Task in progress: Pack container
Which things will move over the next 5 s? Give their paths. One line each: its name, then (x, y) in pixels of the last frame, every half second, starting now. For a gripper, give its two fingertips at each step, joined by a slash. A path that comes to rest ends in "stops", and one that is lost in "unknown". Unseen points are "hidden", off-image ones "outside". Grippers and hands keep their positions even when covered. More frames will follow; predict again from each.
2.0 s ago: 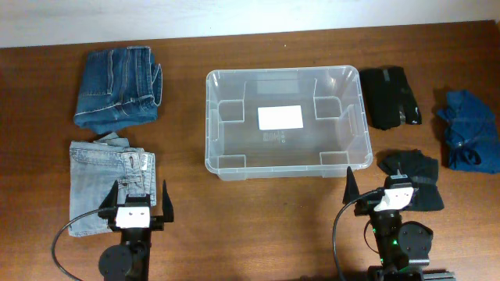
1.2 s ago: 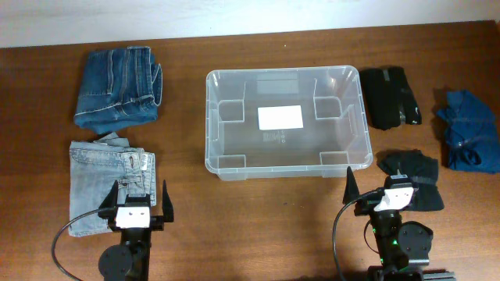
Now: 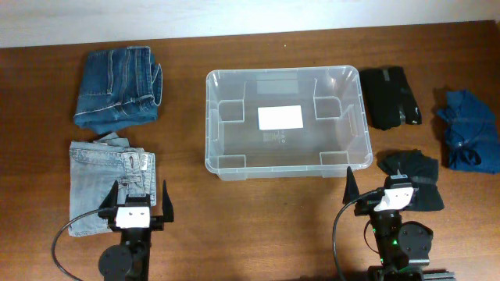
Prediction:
robot's right gripper: (351, 168)/(391, 164) (351, 168)/(391, 164) (348, 168)/(388, 163) (360, 166)/(405, 160) (387, 148)/(441, 144) (383, 103)/(431, 94) (436, 88)/(481, 93) (410, 93)/(440, 96) (400, 101)/(426, 104) (384, 104)/(410, 105) (386, 105)/(405, 106)

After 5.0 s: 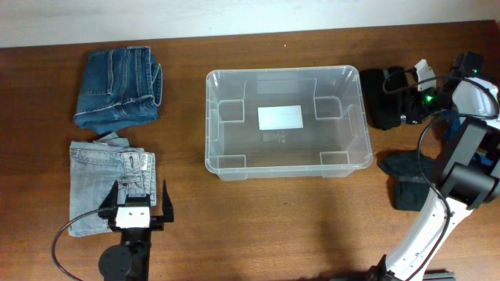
black taped clothing bundle: (390, 97) (394, 100) (409, 68) (382, 48) (338, 61) (284, 95) (246, 118) (248, 129) (247, 131) stops
robot's right gripper: (386, 105)/(405, 106) (399, 103)/(401, 103) (416, 68)/(417, 68) (407, 44)/(408, 44) (311, 70)/(312, 70) (260, 107)/(260, 107) (246, 119)/(247, 120) (248, 131)/(249, 131) (244, 132)/(245, 132) (236, 133)/(245, 133) (236, 132)/(252, 131)

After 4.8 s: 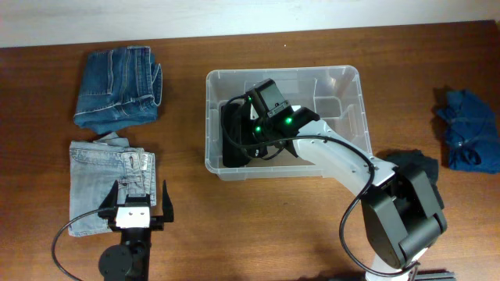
robot's right gripper: (231, 133)/(247, 134) (253, 112)/(270, 112) (283, 122)/(284, 122) (275, 134)/(276, 134) (264, 136)/(264, 136) (264, 138)/(272, 138) (326, 91)/(369, 88) (435, 76)/(483, 85) (439, 113)/(481, 117) (440, 130)/(480, 128) (445, 139)/(484, 139)

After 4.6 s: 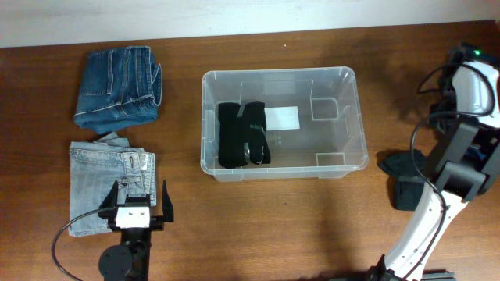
blue taped clothing bundle: (471, 132) (471, 132) (471, 132) (471, 132) (471, 132) (472, 124) (437, 97) (337, 98) (300, 112) (292, 121) (290, 126)
robot's right gripper: (445, 132)/(485, 132) (442, 139)/(481, 138) (440, 140)/(479, 137) (448, 141)/(482, 136) (461, 140)/(462, 140) (478, 127)/(480, 128) (435, 75)/(437, 76) (329, 86)/(332, 86) (292, 107)/(293, 107) (287, 118)/(289, 118) (278, 129)/(282, 129)

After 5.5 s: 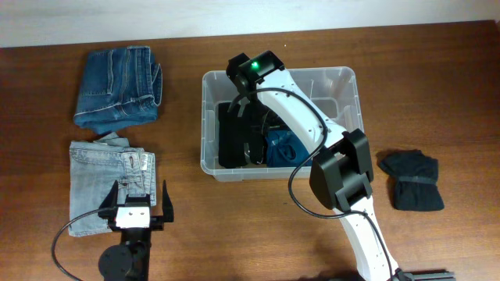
robot's right gripper: (269, 130)/(290, 129) (265, 118)/(281, 117) (272, 121)/(272, 121) (269, 131)/(270, 131) (262, 105)/(283, 102) (321, 57)/(367, 61) (429, 102)/(484, 121) (422, 162)/(464, 181) (394, 179)/(428, 199) (395, 169)/(425, 187) (402, 179)/(406, 182)

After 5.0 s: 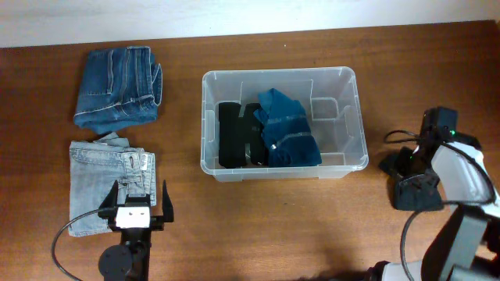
dark grey taped clothing bundle: (413, 180) (413, 180) (420, 168) (424, 163) (424, 162) (421, 162) (421, 161) (422, 162) (437, 121) (397, 92) (341, 94)
robot's right gripper: (402, 179)/(406, 182) (398, 184)/(401, 186) (408, 161)/(413, 165) (409, 149)/(426, 158) (406, 155)/(426, 162) (403, 163)/(425, 167) (414, 165)/(427, 167) (420, 170)/(420, 170) (437, 124)/(437, 124) (389, 82)/(389, 82) (333, 93)/(333, 93)

